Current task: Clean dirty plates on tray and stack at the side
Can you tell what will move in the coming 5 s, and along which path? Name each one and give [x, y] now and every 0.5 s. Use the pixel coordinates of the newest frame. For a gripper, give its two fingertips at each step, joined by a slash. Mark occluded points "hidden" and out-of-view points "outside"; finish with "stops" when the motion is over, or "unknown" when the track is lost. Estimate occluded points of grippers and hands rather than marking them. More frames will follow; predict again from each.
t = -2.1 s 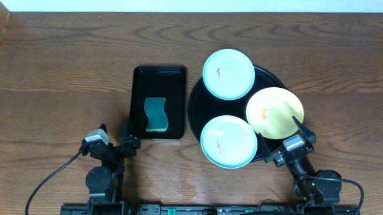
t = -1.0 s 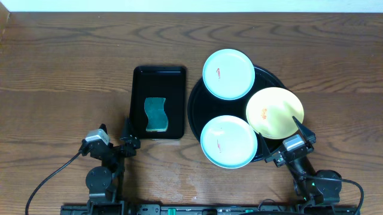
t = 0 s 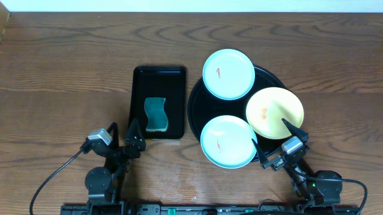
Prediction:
robot's left gripper: [113, 123]/[133, 119] [102, 118]/[129, 113] [125, 120]/[148, 114] [146, 123]/[160, 121] [157, 125]/[158, 125] [142, 103]/[159, 100] [152, 103]/[153, 103] [142, 99]/[163, 96] [154, 103]/[156, 103] [146, 110]/[161, 108] [157, 115]/[158, 114]
robot's right gripper: [254, 139]/[282, 120] [261, 120]/[292, 101] [247, 87]/[268, 80] [231, 106]/[249, 100] [229, 109]/[248, 102] [229, 109]/[249, 102] [229, 110]/[249, 104] [230, 111]/[249, 104] [230, 111]/[249, 105] [246, 113]/[269, 111] [250, 133]/[275, 132]

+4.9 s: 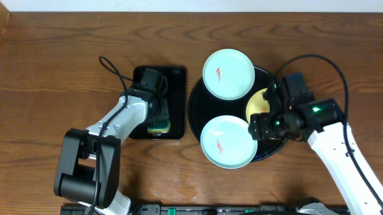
green and yellow sponge: [158, 118] [156, 117] [153, 117] [164, 117] [199, 119] [208, 120] [211, 121] [215, 122] [229, 126] [212, 124] [191, 117]
light blue plate: [229, 142] [225, 138] [222, 134] [224, 127] [223, 127] [222, 126] stops
robot's left gripper: [154, 115]/[160, 114] [153, 119]/[155, 119] [148, 113]/[149, 113] [159, 113]/[161, 113] [195, 114]/[197, 114] [228, 122]/[229, 122] [201, 121]/[203, 121] [218, 113]/[220, 113] [233, 122]/[234, 122] [209, 122]/[210, 122] [192, 120]/[193, 120]
robot's right gripper: [250, 129]/[275, 128] [249, 138]/[262, 137] [248, 136]/[248, 136] [252, 123]/[252, 123] [250, 126]/[250, 126] [250, 125]/[250, 125] [248, 126]/[248, 126] stops

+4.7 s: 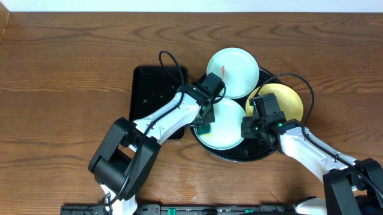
green and yellow sponge: [205, 122] [178, 113] [153, 105] [152, 110] [153, 113] stops
light blue plate: [220, 124] [220, 125] [220, 125] [221, 110] [219, 93] [171, 78] [166, 75] [163, 71] [166, 69] [184, 71] [235, 79]
robot's left gripper: [196, 119]/[198, 119] [182, 110]/[184, 110] [147, 99]/[148, 99] [141, 107]/[162, 103] [125, 108]/[150, 104] [118, 118]/[144, 115] [119, 122]/[144, 119] stops
robot's right gripper: [247, 126]/[247, 126] [247, 126]/[247, 126] [247, 126]/[247, 126] [250, 126]/[250, 126] [251, 85]/[251, 85] [198, 67]/[198, 67] [182, 66]/[182, 66] [185, 65]/[185, 65] [187, 63]/[187, 63] [191, 65]/[191, 65] [220, 86]/[220, 86]

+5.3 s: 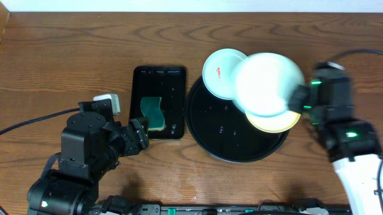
light blue plate: [269, 84] [301, 96] [329, 107] [347, 115] stops
yellow plate: [273, 107] [273, 107] [273, 107] [273, 107] [271, 107] [258, 108] [247, 112] [240, 120] [234, 128] [230, 131] [230, 131]
robot's left gripper: [119, 122]/[145, 119] [119, 122]/[145, 118] [119, 121]/[145, 118] [120, 120]/[145, 117] [120, 120]/[145, 117] [120, 120]/[145, 117] [120, 120]/[145, 117] [120, 120]/[145, 117] [129, 119]/[153, 115] [136, 114]/[157, 111] [144, 115]/[157, 112]
robot's right gripper: [296, 87]/[296, 87] [367, 112]/[367, 112] [371, 130]/[373, 134] [329, 94]/[340, 102] [293, 108]/[303, 111] [301, 118]/[301, 118] [264, 119]/[264, 119] [256, 123]/[264, 124] [252, 125]/[259, 124] [255, 125]/[255, 125] [255, 125]/[255, 125]

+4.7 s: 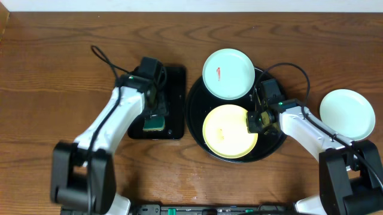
green and yellow sponge: [154, 115] [157, 114] [155, 115] [154, 116] [155, 113] [169, 115] [187, 118] [204, 121] [211, 123] [214, 124] [217, 122]
light blue plate: [229, 74] [229, 74] [229, 74] [229, 73] [229, 73] [231, 73] [233, 73] [235, 73] [236, 72] stops
yellow plate: [230, 131] [230, 131] [230, 131] [230, 131] [230, 131] [228, 129] [226, 128] [224, 126] stops
robot's left gripper: [142, 112]/[161, 110] [154, 112]/[156, 112] [142, 110]/[158, 107] [151, 115]/[154, 115] [150, 115]/[151, 114] [192, 113]/[194, 113] [231, 129]/[233, 129] [201, 124]/[203, 124] [215, 118]/[217, 118] [239, 133]/[240, 133] [204, 123]/[205, 123]

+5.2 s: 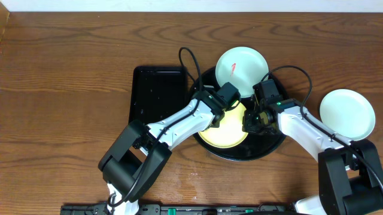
green and yellow sponge: [217, 115] [202, 106] [159, 104] [159, 112] stops
yellow plate: [223, 122] [224, 123] [226, 124] [226, 124] [214, 96] [170, 74] [156, 79] [157, 76] [162, 74] [169, 73] [176, 73]
robot's left gripper: [197, 116]/[198, 116] [186, 105]/[187, 106] [155, 99]/[157, 98] [147, 104]/[164, 102] [130, 104]/[157, 101] stops
robot's right gripper: [251, 127]/[251, 127] [252, 126]/[252, 126] [253, 125]/[253, 125] [252, 124]/[252, 124] [249, 90]/[249, 90] [195, 64]/[195, 64] [178, 66]/[178, 66] [182, 61]/[182, 61] [182, 61]/[182, 61] [182, 58]/[182, 58] [191, 58]/[191, 58]

